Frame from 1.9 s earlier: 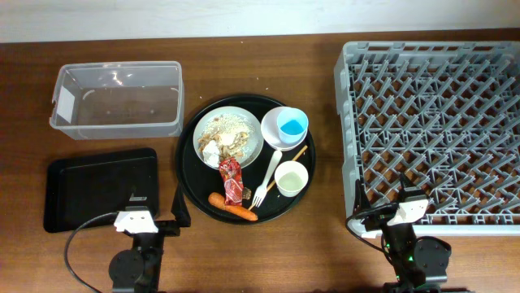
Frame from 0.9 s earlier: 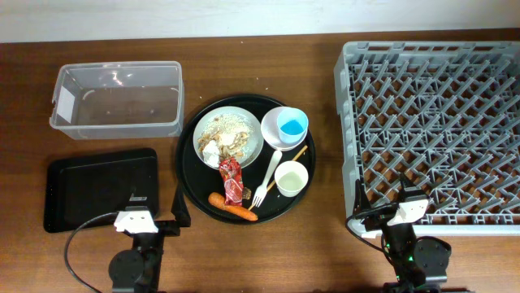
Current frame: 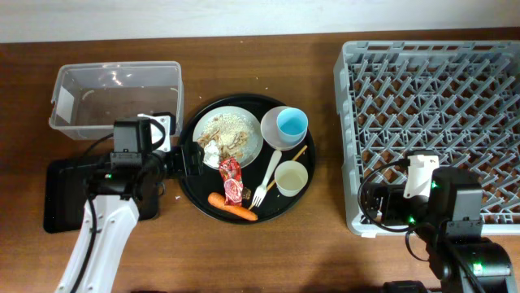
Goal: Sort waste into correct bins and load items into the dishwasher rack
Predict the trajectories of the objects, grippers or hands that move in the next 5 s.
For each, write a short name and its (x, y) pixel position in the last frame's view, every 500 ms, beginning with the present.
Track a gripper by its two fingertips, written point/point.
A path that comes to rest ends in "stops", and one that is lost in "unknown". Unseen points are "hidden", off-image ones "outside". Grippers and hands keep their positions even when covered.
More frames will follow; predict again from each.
crumpled white napkin: (211, 153) hidden hidden (120, 110) (120, 110) hidden (120, 110) (120, 110) (120, 110) (120, 110) hidden
red wrapper: (232, 181) (232, 181) (232, 181) (232, 181) (232, 181) (145, 112) (135, 109) (135, 109) (135, 109) (135, 109) hidden
white cup: (291, 178) (291, 178) (291, 178) (291, 178) (291, 178) (291, 178) (291, 178) (283, 144) (308, 151) (325, 155) (404, 165)
robot's left gripper: (166, 155)/(203, 152) (208, 162)/(220, 162) (155, 86)/(158, 86) (170, 134)/(209, 131) (226, 186)/(240, 185) (119, 101)/(147, 85) (239, 161)/(276, 169) (274, 175)/(274, 175) (306, 151)/(306, 151) (307, 151)/(313, 153) (170, 146)/(189, 142)
robot's right gripper: (363, 185)/(406, 184) (360, 186)/(402, 185) (360, 186)/(402, 185) (360, 186)/(402, 186) (360, 188)/(402, 187) (360, 189)/(402, 188) (360, 192)/(402, 191) (371, 189)/(414, 194) (328, 179)/(331, 150) (328, 172)/(330, 156) (450, 150)/(476, 159)

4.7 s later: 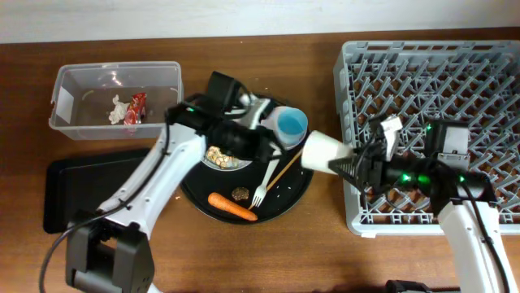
white cup: (327, 154) (456, 172) (468, 181) (470, 182) (470, 182) (470, 182) hidden hidden hidden (470, 182) (470, 182)
blue cup: (292, 125) (292, 125) (292, 125) (290, 126) (296, 134) (311, 145) (313, 145) (313, 143) hidden hidden (441, 157)
pale pink bowl: (284, 129) (284, 129) (284, 129) (284, 129) (284, 129) (284, 129) (284, 129) (284, 129) (284, 129) (284, 129) (317, 117)
robot's left gripper: (279, 153)/(292, 154) (169, 147)/(188, 144) (185, 130)/(206, 128) (271, 120)/(287, 124) (284, 115)/(284, 115) (306, 141)/(306, 141) (308, 138)/(308, 138) (283, 139)/(291, 140) (219, 144)/(232, 145) (217, 144)/(235, 145) (175, 150)/(193, 148)
robot's right gripper: (331, 163)/(341, 155) (484, 168)/(505, 184) (443, 146)/(475, 174) (392, 148)/(427, 160) (373, 151)/(400, 151) (320, 160)/(322, 146) (313, 166)/(316, 151) (324, 161)/(334, 151) (442, 157)/(472, 170) (384, 133)/(422, 142) (299, 125)/(307, 124)

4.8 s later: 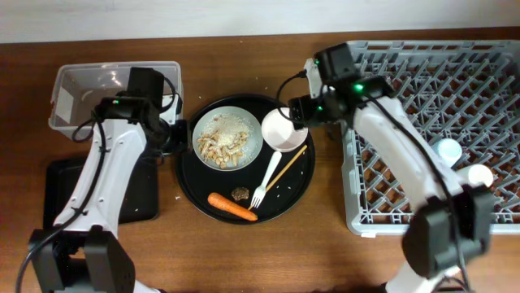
pale pink bowl: (284, 129) (367, 97) (440, 85) hidden (448, 109) hidden hidden hidden hidden hidden hidden
grey plate: (228, 138) (227, 138) (227, 138) (227, 138) (227, 138) (227, 138) (210, 147) (150, 163) (132, 166) stops
rice and food scraps: (224, 141) (223, 141) (223, 141) (223, 141) (223, 141) (223, 141) (206, 149) (151, 165) (122, 182) (126, 183) (128, 184)
robot's left gripper: (174, 150)/(193, 147) (175, 151)/(193, 148) (177, 151)/(195, 148) (178, 151)/(196, 148) (189, 141)/(212, 140) (256, 152)/(264, 155) (244, 160)/(244, 160) (190, 150)/(190, 150) (154, 146)/(154, 146) (133, 141)/(133, 141) (129, 143)/(129, 143)
robot's right gripper: (291, 116)/(322, 109) (309, 129)/(310, 129) outside (430, 109)/(456, 114) (328, 138)/(369, 142) (367, 145)/(409, 153) (367, 146)/(409, 154) stops

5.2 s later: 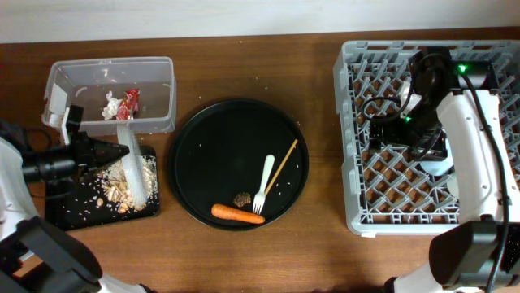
grey plate: (132, 164) (228, 131) (266, 130) (244, 154) (303, 131) (362, 107) hidden (386, 98) (386, 98) (386, 98) hidden
white plastic fork: (263, 185) (263, 185) (264, 184) (265, 184) (266, 184) (267, 184) (267, 184) (264, 183) (297, 175) (353, 162) (360, 174)
robot's left gripper: (129, 148)/(129, 148) (249, 133)/(249, 133) (261, 155)/(261, 155) (103, 170)/(146, 150) (102, 178)/(145, 157) stops
robot's right gripper: (371, 151)/(414, 159) (397, 158)/(444, 169) (426, 157)/(472, 179) (280, 146)/(316, 134) (260, 156)/(260, 155) (478, 80)/(478, 80) (362, 106)/(403, 106) (249, 188)/(284, 188) (274, 195)/(275, 195) (365, 161)/(366, 161) (362, 167)/(385, 170)

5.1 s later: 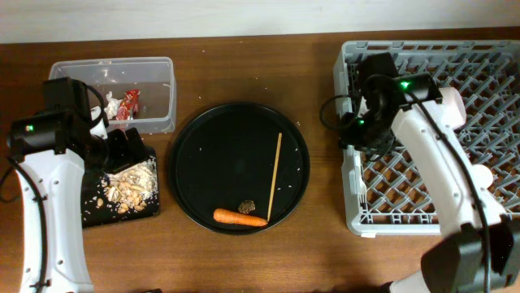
wooden chopstick: (275, 177) (309, 169) (366, 156) (364, 166) stops
carrot: (240, 218) (241, 220) (242, 223) (242, 223) (242, 223) (232, 212) (170, 197) (107, 202) (104, 197) (104, 195) (106, 200)
brown food lump: (246, 207) (246, 208) (247, 211) (247, 211) hidden hidden (226, 190) (226, 190) (225, 190) (228, 189) (220, 186)
round black tray: (240, 168) (237, 170) (232, 173) (232, 173) (232, 173) (244, 169) (252, 166) stops
robot's left gripper: (103, 177)/(145, 156) (103, 177)/(145, 156) (104, 177)/(146, 156) (111, 178)/(152, 156) (226, 239)/(258, 214) (227, 222)/(238, 212) (158, 178)/(165, 172) (104, 212)/(117, 188) (217, 186)/(242, 183) (226, 187)/(226, 187) (205, 172)/(224, 168)
robot's right gripper: (340, 145)/(364, 149) (272, 176)/(276, 176) (368, 137)/(369, 137) (362, 161)/(376, 161) (384, 151)/(417, 155) stops

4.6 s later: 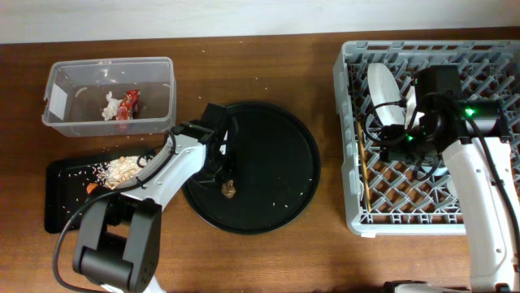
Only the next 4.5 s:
brown food lump: (228, 189) (218, 185) hidden hidden hidden hidden (83, 216) stops
robot's left gripper: (226, 179)/(226, 179) (218, 174)/(237, 173) (186, 174)/(191, 173) (85, 201)/(104, 182) (135, 173)/(179, 170) (126, 201)/(174, 202) (126, 202)/(175, 202) (126, 202)/(174, 203) (139, 185)/(183, 187) (139, 185)/(183, 187)
robot's right gripper: (384, 152)/(417, 156) (384, 153)/(417, 156) (384, 153)/(417, 156) (384, 153)/(417, 156) (376, 161)/(422, 162) (374, 181)/(419, 183) (361, 177)/(402, 173) stops

